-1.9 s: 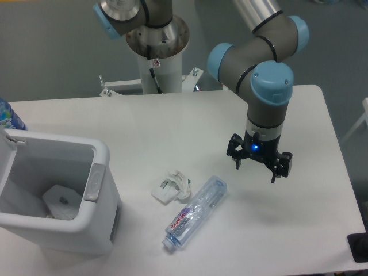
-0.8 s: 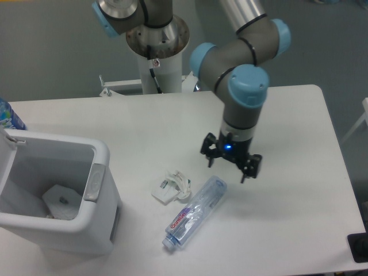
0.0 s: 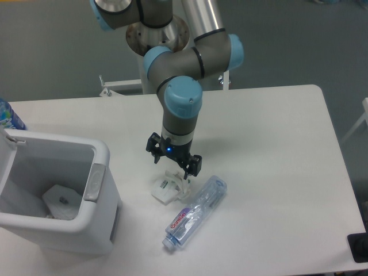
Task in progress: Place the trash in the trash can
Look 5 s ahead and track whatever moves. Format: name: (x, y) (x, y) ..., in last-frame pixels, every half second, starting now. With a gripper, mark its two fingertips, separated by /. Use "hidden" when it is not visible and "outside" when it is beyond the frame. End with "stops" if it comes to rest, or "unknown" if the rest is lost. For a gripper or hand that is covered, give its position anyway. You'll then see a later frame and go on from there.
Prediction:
crumpled white paper wrapper: (171, 187) (171, 187) (169, 186) (167, 184) (166, 183) (168, 184) (170, 185) (153, 186) (85, 177) (56, 179) (59, 202)
gripper: (183, 175)/(156, 161) (185, 176)/(158, 163) (179, 181)/(159, 171) (171, 179)/(168, 178) (171, 177)/(169, 176) (174, 182)/(173, 182) (184, 191)/(184, 190) (178, 187)/(177, 187) (91, 179)/(90, 179) (85, 182)/(49, 163) (93, 186)/(47, 162)

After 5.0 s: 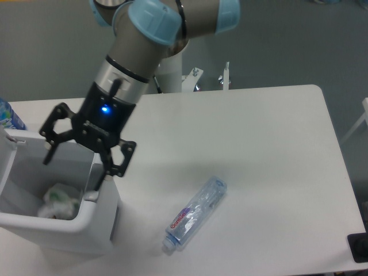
crumpled white paper wrapper: (59, 202) (64, 213) stops
clear plastic water bottle: (195, 213) (195, 213) (195, 213) (195, 213) (195, 213) (195, 213) (195, 213) (198, 216) (203, 222) (207, 228) (196, 223)
gripper: (93, 186)/(47, 162) (161, 220)/(115, 200) (212, 243)/(171, 232) (217, 250)/(180, 240) (207, 250)/(175, 234) (193, 246)/(165, 228) (191, 245)/(165, 227) (186, 244)/(172, 234) (190, 245)/(181, 238) (198, 250)/(187, 244) (199, 249)/(187, 241)

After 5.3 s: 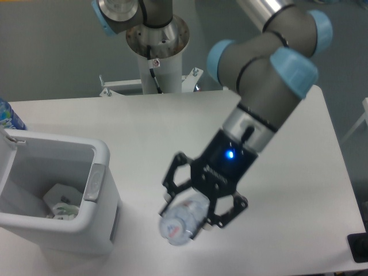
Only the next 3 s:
clear plastic water bottle: (185, 219) (124, 183) (64, 155) (35, 166) (65, 195) (86, 188) (86, 188)
gripper: (187, 232)/(174, 223) (121, 176)/(109, 161) (60, 157)/(49, 139) (12, 164)/(2, 143) (33, 183)/(8, 131) (78, 177)/(48, 128) (180, 191)/(139, 159)

